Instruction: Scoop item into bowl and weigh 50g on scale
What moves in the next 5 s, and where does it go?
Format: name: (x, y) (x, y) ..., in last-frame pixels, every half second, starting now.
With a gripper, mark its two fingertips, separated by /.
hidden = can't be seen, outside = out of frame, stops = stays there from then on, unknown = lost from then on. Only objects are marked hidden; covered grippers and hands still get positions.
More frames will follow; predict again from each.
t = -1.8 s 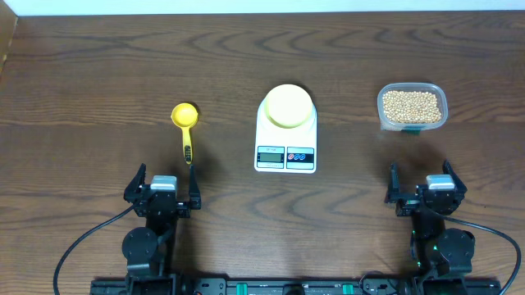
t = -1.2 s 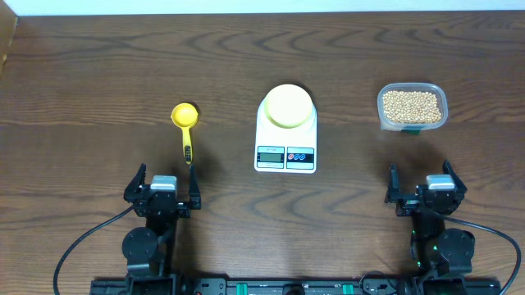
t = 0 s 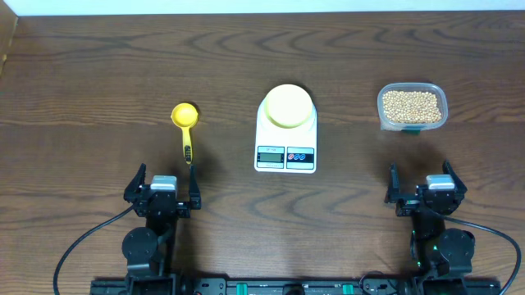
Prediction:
robot's left gripper: (147, 165)/(191, 168) (143, 166)/(188, 168) (142, 169)/(186, 169) (132, 142)/(178, 142) (126, 113)/(173, 113) (140, 102)/(182, 102) (147, 109)/(177, 108) (160, 116)/(182, 116) (165, 117)/(180, 117) (169, 112)/(182, 112) (171, 118)/(183, 117)

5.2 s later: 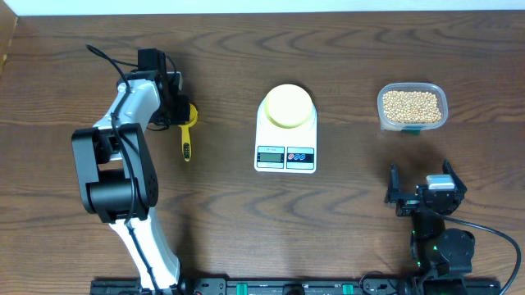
yellow measuring scoop: (185, 126) (185, 123) (167, 94) (183, 102) (210, 94) (211, 91) (218, 82) (230, 68) (249, 57) (272, 62) (275, 62)
robot's left gripper: (175, 118)/(182, 118) (175, 113)/(177, 113) (153, 82)/(154, 82) (172, 88)/(174, 88) (196, 81)/(198, 81) (192, 92)/(193, 91) (202, 85)/(202, 83) (218, 72)/(218, 71) (239, 62)/(239, 60) (266, 70)/(266, 69) (262, 69)/(262, 67)
robot's right gripper: (393, 165)/(441, 163) (393, 165)/(441, 163) (393, 165)/(441, 163) (393, 165)/(441, 163) (393, 165)/(441, 163) (393, 164)/(441, 161) (366, 174)/(404, 159) (357, 147)/(383, 126) (321, 79)/(335, 67) (315, 79)/(323, 75) (313, 74)/(321, 73)

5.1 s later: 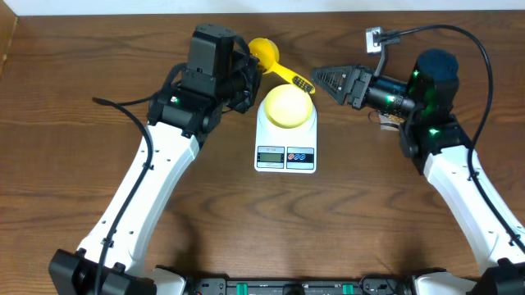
yellow measuring scoop: (275, 61) (281, 67) (285, 75) (283, 74) (284, 75) (281, 64) (279, 63) (280, 67) (281, 70) (281, 74) (287, 78)
robot's left gripper: (261, 69)/(261, 67) (269, 74)/(270, 73) (273, 80)/(274, 79) (271, 80)/(272, 78) (271, 80)/(272, 78) (268, 69)/(269, 67) (268, 69)/(268, 68) (271, 72)/(271, 71) (272, 78)/(273, 77) (272, 82)/(272, 80) (272, 94)/(277, 71)
robot's right gripper: (312, 73)/(320, 72) (292, 79)/(300, 78) (294, 76)/(299, 76) (284, 85)/(288, 84) (287, 80)/(295, 79) (288, 70)/(300, 73) (286, 71)/(293, 73) (287, 70)/(293, 72) (289, 71)/(292, 72) (289, 76)/(292, 76) (290, 77)/(290, 77)

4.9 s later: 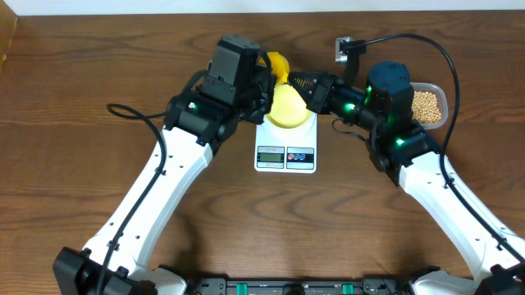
yellow measuring scoop: (283, 76) (302, 86) (307, 92) (304, 95) (300, 99) stops
robot's left gripper: (272, 90)/(275, 74) (263, 84)/(272, 62) (196, 58)/(230, 50) (172, 75)/(219, 71) (186, 89)/(230, 105) (200, 108)/(233, 133) (201, 110)/(232, 140) stops
robot's right gripper: (290, 77)/(290, 77) (307, 79)/(307, 79) (327, 81)/(327, 81) (307, 95)/(307, 95) (301, 100)/(301, 100) stops

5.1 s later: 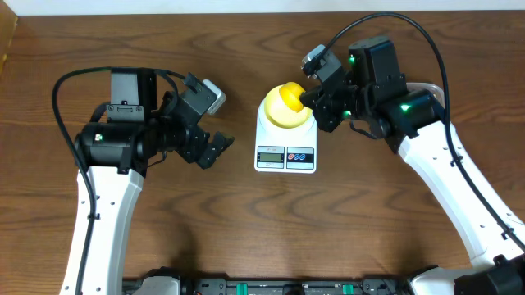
robot's left gripper: (201, 110)/(231, 140) (201, 110)/(231, 140) (201, 110)/(231, 140) (201, 110)/(231, 140) (200, 111)/(231, 141) (205, 117)/(229, 153) (193, 127)/(216, 161) (189, 120)/(213, 153) (184, 121)/(209, 153) (187, 124)/(212, 156) (199, 125)/(220, 161)

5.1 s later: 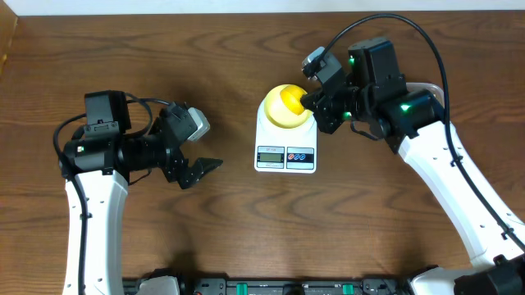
yellow measuring scoop: (302, 102) (302, 102) (302, 102) (302, 102) (302, 102) (302, 102) (302, 102) (302, 102) (304, 101) (326, 90) (361, 77)
robot's left gripper: (199, 125)/(219, 161) (189, 127)/(211, 163) (196, 123)/(216, 160) (200, 122)/(220, 160) (200, 122)/(220, 159) (200, 122)/(220, 159) (200, 122)/(220, 159) (201, 122)/(221, 159) (238, 118)/(263, 145) (256, 126)/(285, 146) (293, 159)/(295, 160)
robot's right gripper: (303, 101)/(303, 101) (303, 101)/(303, 101) (303, 101)/(303, 101) (303, 101)/(303, 101) (303, 101)/(303, 101) (303, 102)/(303, 102) (303, 102)/(303, 102) (303, 103)/(303, 103) (303, 103)/(303, 103) (332, 85)/(332, 85) (361, 76)/(361, 76)

